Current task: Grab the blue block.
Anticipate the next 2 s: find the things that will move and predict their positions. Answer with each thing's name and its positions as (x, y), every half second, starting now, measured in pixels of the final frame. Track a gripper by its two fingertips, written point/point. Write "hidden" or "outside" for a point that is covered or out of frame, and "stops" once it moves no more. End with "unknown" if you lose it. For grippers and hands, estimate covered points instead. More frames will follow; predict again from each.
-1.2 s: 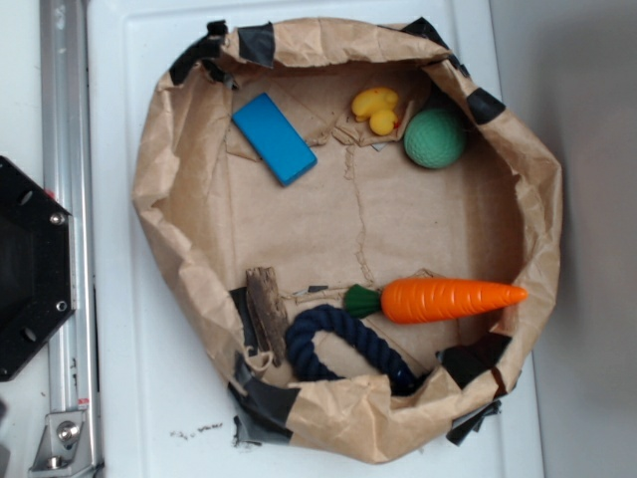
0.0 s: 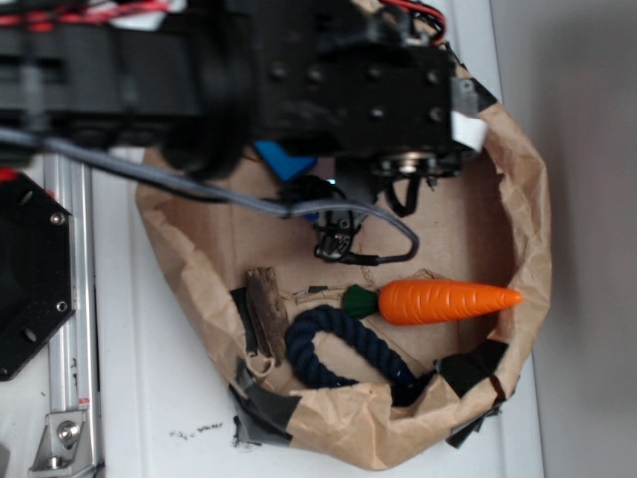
robot's right gripper: (365, 111)/(347, 210) (336, 124)/(287, 201) (303, 86)/(257, 168) (294, 99)/(251, 175) (306, 103)/(268, 170)

